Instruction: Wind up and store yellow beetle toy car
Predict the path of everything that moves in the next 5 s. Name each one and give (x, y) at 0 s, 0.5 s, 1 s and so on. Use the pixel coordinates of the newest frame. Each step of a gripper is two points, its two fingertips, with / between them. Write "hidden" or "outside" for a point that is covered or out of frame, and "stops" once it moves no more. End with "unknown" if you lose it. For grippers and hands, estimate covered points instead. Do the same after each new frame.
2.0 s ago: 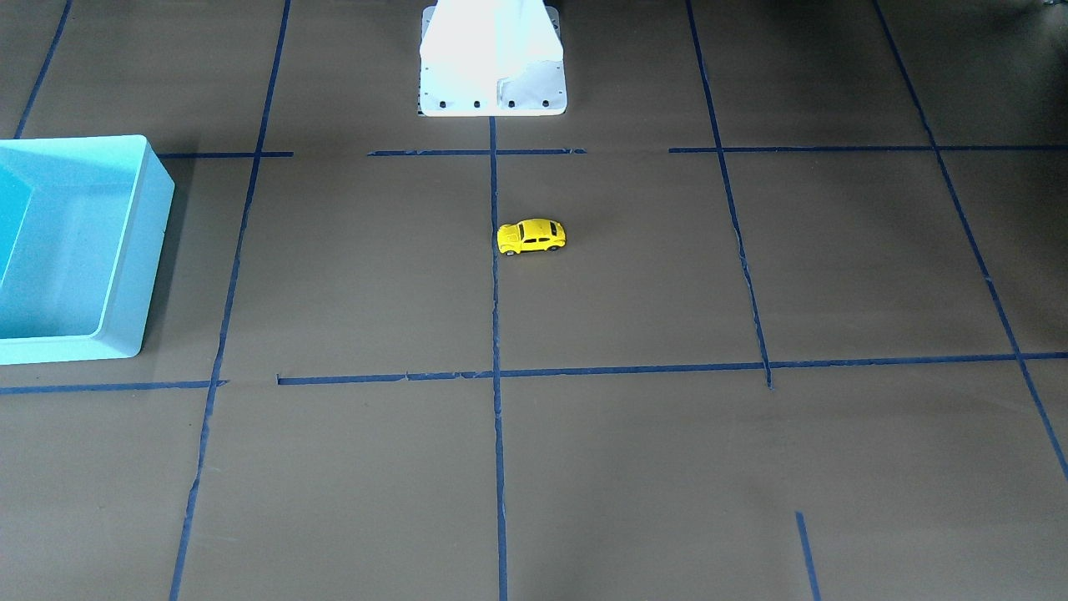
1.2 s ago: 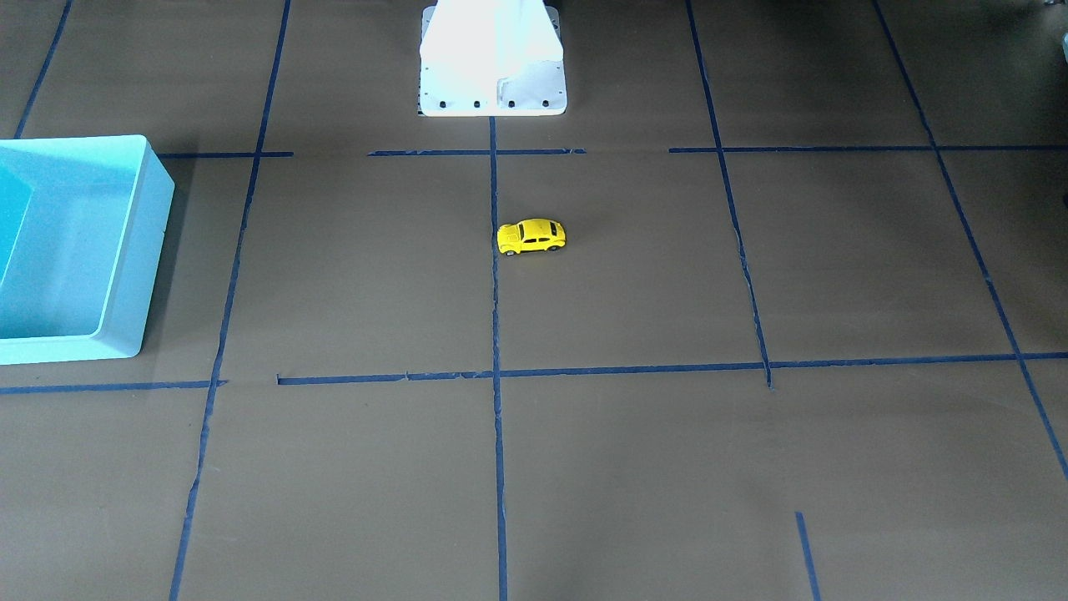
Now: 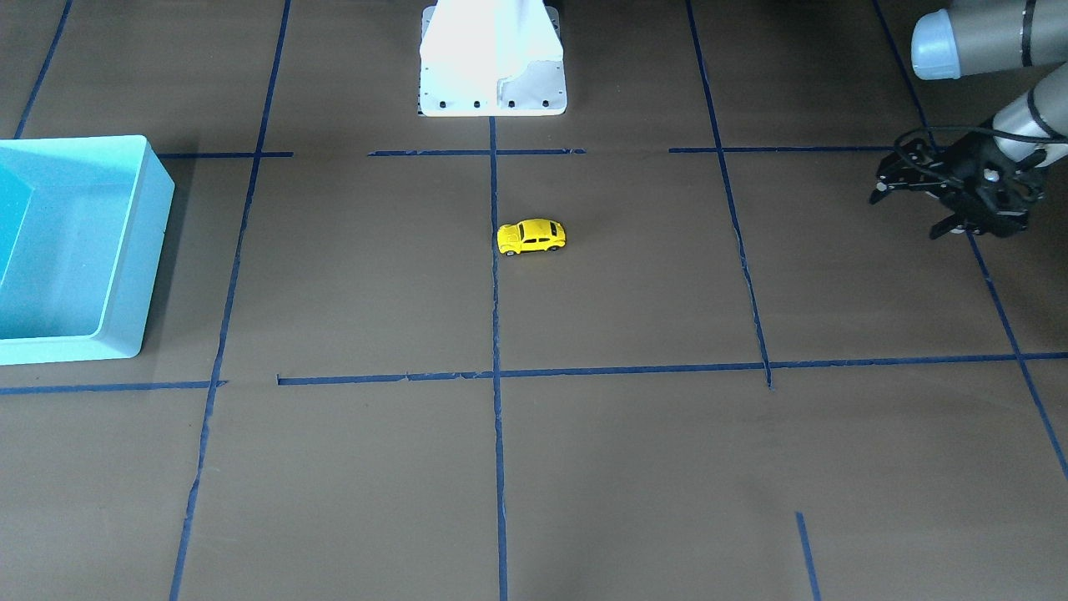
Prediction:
robot's left gripper: (920, 235)/(865, 202) (731, 230)/(692, 178) (594, 196)/(571, 140) (514, 190)/(497, 134) (492, 199)/(486, 142) (512, 217)/(510, 164) (515, 233)/(513, 184) (514, 257)/(508, 210) (517, 256)/(510, 209) (517, 256)/(511, 211) (517, 255)/(513, 228)

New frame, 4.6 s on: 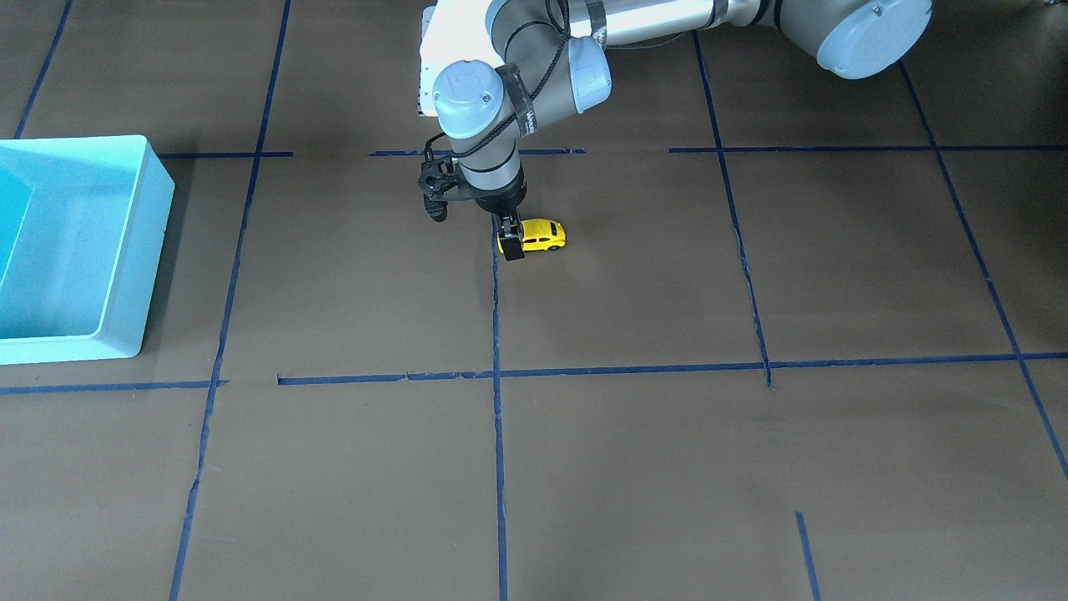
yellow beetle toy car: (532, 237) (524, 238) (515, 239) (506, 240) (493, 249) (479, 258) (476, 263) (480, 264) (487, 265) (494, 266) (500, 267)
robot's left gripper: (517, 257)/(511, 212) (516, 255)/(513, 229) (511, 255)/(508, 229) (483, 257)/(483, 231) (452, 271)/(454, 245) (453, 277)/(454, 250) (459, 278)/(459, 251) (463, 279)/(464, 252) (469, 280)/(469, 254) (477, 281)/(476, 254) (483, 282)/(483, 255)

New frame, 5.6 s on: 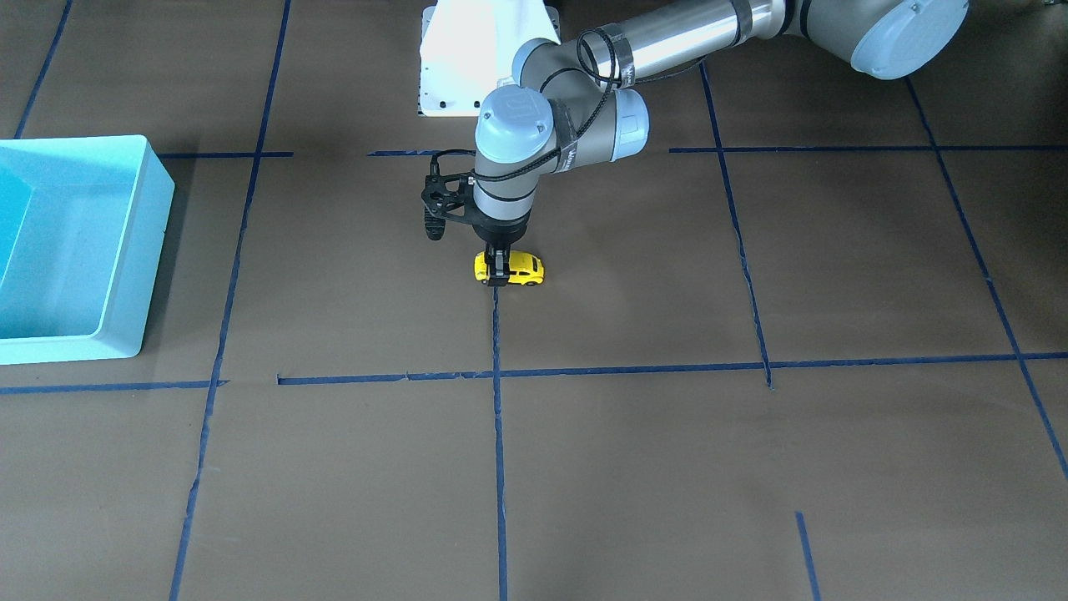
yellow beetle toy car: (509, 269) (517, 270) (524, 271) (532, 272) (544, 269) (539, 262) (521, 256) (501, 252) (489, 249) (502, 248) (514, 247)
robot's left gripper: (492, 283)/(492, 257) (497, 284)/(497, 257) (503, 283)/(502, 257) (516, 287)/(515, 261) (531, 283)/(529, 256) (527, 277)/(526, 250) (491, 267)/(491, 240) (465, 260)/(467, 234) (468, 262)/(470, 236) (482, 265)/(484, 238) (502, 262)/(503, 236)

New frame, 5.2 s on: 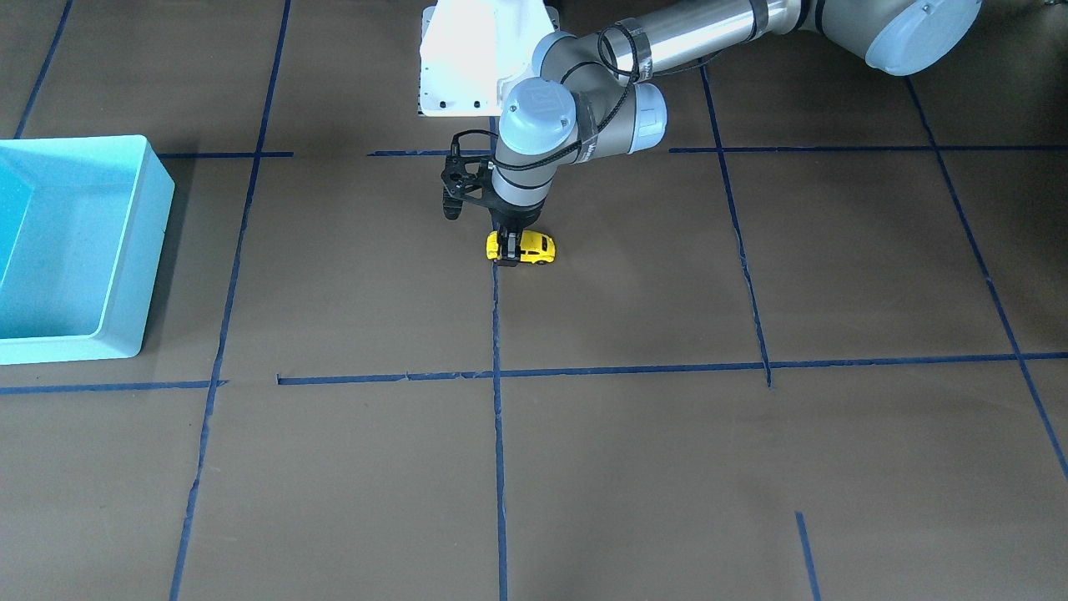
yellow beetle toy car: (521, 247) (537, 249) (552, 250) (560, 251) (565, 252) (561, 252) (414, 251) (313, 251) (255, 252) (209, 252) (209, 252)
robot's left gripper: (508, 261)/(509, 235) (522, 262)/(523, 236) (534, 265)/(534, 239) (543, 265)/(543, 239) (550, 268)/(549, 242) (551, 270)/(551, 238) (553, 276)/(552, 228) (554, 276)/(553, 229) (562, 280)/(560, 233) (577, 291)/(572, 242) (644, 322)/(630, 270)

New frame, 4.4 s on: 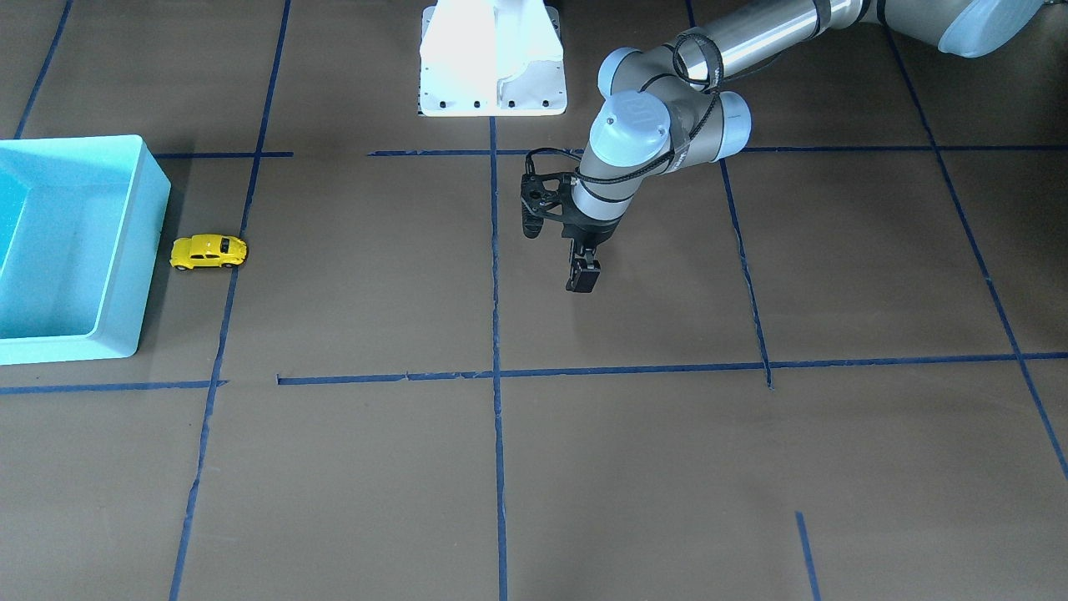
robot's left gripper: (571, 287)/(567, 239) (626, 313)/(614, 262) (685, 338)/(664, 285) (748, 350)/(716, 294) (877, 361)/(827, 309) (972, 359)/(908, 311) (1002, 339)/(933, 301) (987, 294)/(919, 278) (1031, 224)/(969, 223) outside/(1064, 203) outside
robot's right gripper: outside outside outside outside outside outside outside (47, 190)/outside (127, 192)/(90, 248) (179, 197)/(156, 251) (200, 209)/(183, 261)

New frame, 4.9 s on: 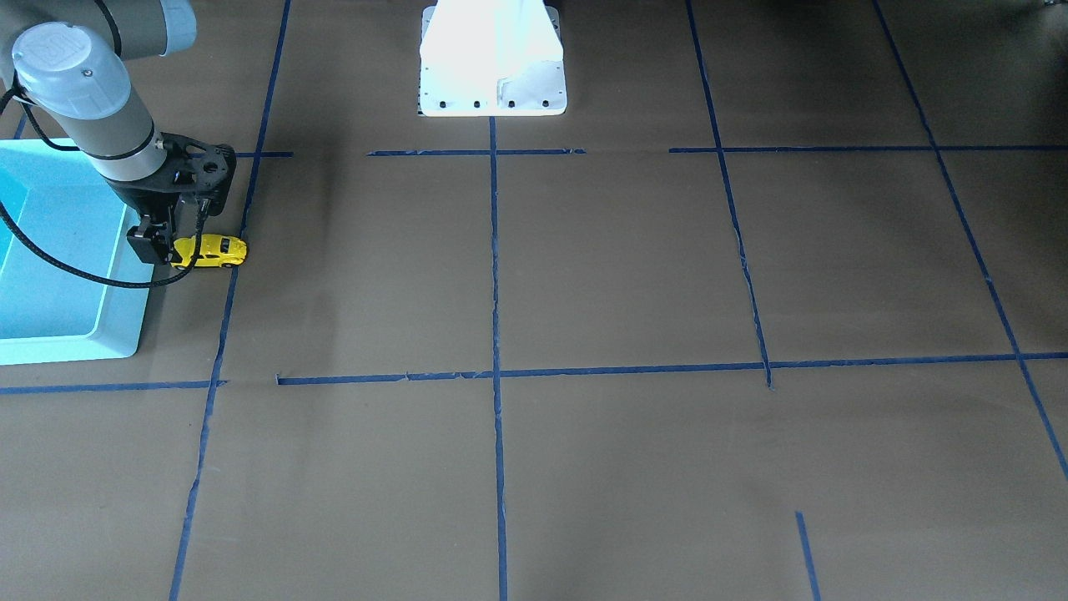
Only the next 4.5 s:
yellow beetle toy car: (209, 252) (209, 252) (209, 252) (209, 251) (210, 251) (177, 231) (122, 199) (82, 203) (53, 234) (50, 244)
robot's right gripper: (197, 204)/(179, 256) (211, 219)/(197, 269) (215, 218)/(203, 268) (217, 220)/(206, 269) (217, 226)/(208, 269) (214, 222)/(208, 245) (149, 176)/(139, 200) (69, 178)/(61, 203) (64, 220)/(56, 245) (65, 233)/(57, 257)

